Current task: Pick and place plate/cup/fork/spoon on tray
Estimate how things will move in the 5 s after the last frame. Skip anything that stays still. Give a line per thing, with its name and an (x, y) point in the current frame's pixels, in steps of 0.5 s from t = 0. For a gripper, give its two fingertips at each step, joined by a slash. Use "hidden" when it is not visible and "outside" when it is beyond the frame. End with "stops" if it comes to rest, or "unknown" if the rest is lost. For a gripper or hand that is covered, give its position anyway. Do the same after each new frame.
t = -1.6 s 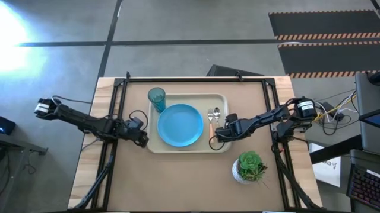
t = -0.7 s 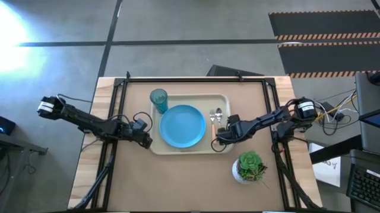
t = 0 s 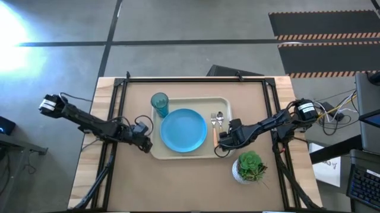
robot's left gripper: (154, 140)/(154, 140) (152, 140)/(152, 140) (149, 137)/(149, 137) (148, 127)/(148, 127) (128, 92)/(128, 92) (113, 85)/(113, 85) (110, 85)/(110, 85) (105, 81)/(105, 81) (98, 85)/(98, 85) (112, 98)/(112, 98) (120, 120)/(120, 120)
robot's right gripper: (233, 132)/(233, 132) (233, 132)/(233, 132) (231, 129)/(231, 129) (221, 118)/(221, 117) (230, 91)/(230, 91) (239, 91)/(239, 91) (251, 77)/(251, 77) (245, 88)/(245, 88) (262, 91)/(262, 91) (265, 110)/(265, 110) (261, 130)/(261, 130)

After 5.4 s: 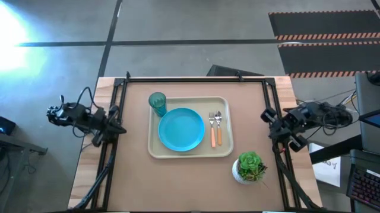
robot's left gripper: (124, 131)/(124, 131) (138, 143)/(138, 143) (144, 139)/(144, 139) (145, 137)/(145, 137) (145, 137)/(145, 137) (145, 137)/(145, 137) (146, 138)/(146, 138) (147, 132)/(147, 132) (147, 132)/(147, 132) (147, 136)/(147, 136) (147, 136)/(147, 136)
robot's right gripper: (260, 140)/(260, 140) (261, 140)/(261, 140) (274, 144)/(274, 144) (270, 143)/(270, 143) (267, 142)/(267, 142) (264, 145)/(264, 145) (258, 141)/(258, 141) (252, 140)/(252, 140) (249, 141)/(249, 141) (248, 146)/(248, 146) (241, 137)/(241, 137)

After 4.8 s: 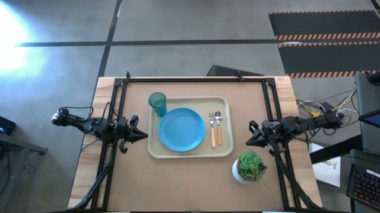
robot's right gripper: (245, 147)/(245, 147) (240, 133)/(240, 133) (239, 129)/(239, 129) stops

